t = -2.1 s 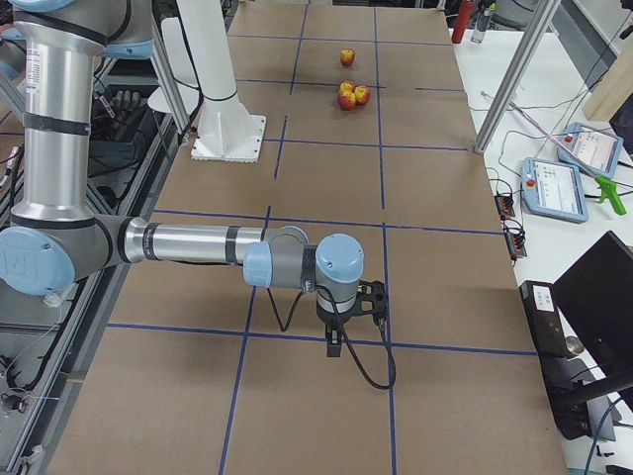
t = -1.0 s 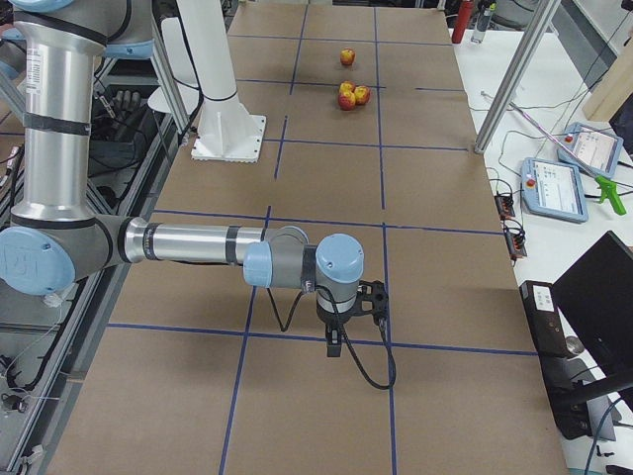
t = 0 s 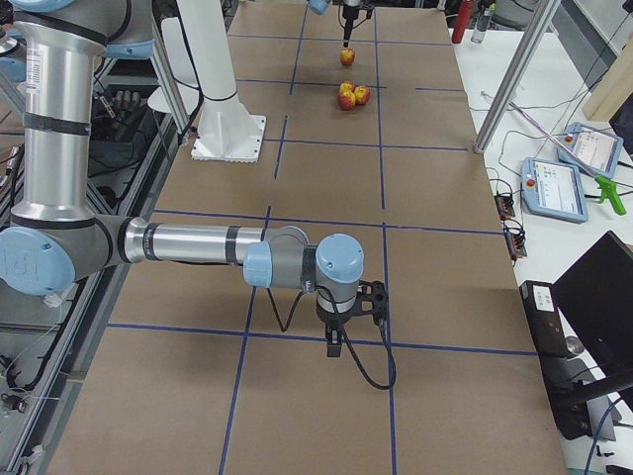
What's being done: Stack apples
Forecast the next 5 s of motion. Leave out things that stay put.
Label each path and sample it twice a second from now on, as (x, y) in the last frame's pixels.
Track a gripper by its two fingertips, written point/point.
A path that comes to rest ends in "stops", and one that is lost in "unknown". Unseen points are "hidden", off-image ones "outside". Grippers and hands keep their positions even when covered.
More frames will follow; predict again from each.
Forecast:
red-yellow apple: (347, 56) (347, 56) (347, 56) (348, 58) (350, 60) (352, 63) (353, 67) (351, 74) (350, 80) stops
right gripper: (346, 47)/(346, 40) (347, 52)/(347, 45) (347, 57)/(347, 51) (348, 61)/(348, 55) (349, 65)/(350, 58) (350, 68)/(351, 61) (351, 73)/(352, 65) (350, 80)/(351, 72) (348, 86)/(349, 78) stops

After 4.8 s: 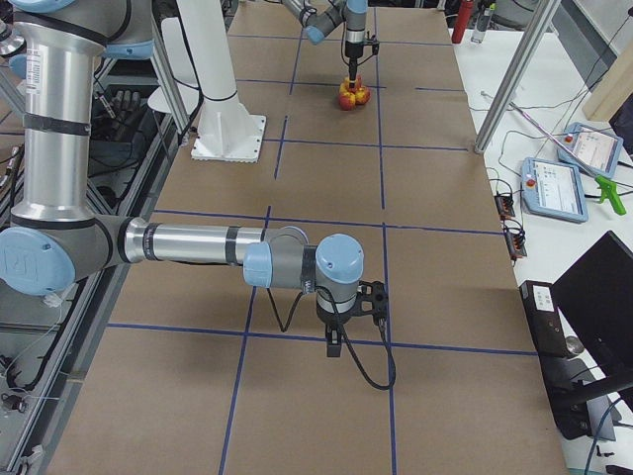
right gripper: (352, 88)/(352, 80) (351, 85)/(352, 77) (350, 63)/(351, 55) outside outside outside outside outside outside outside outside

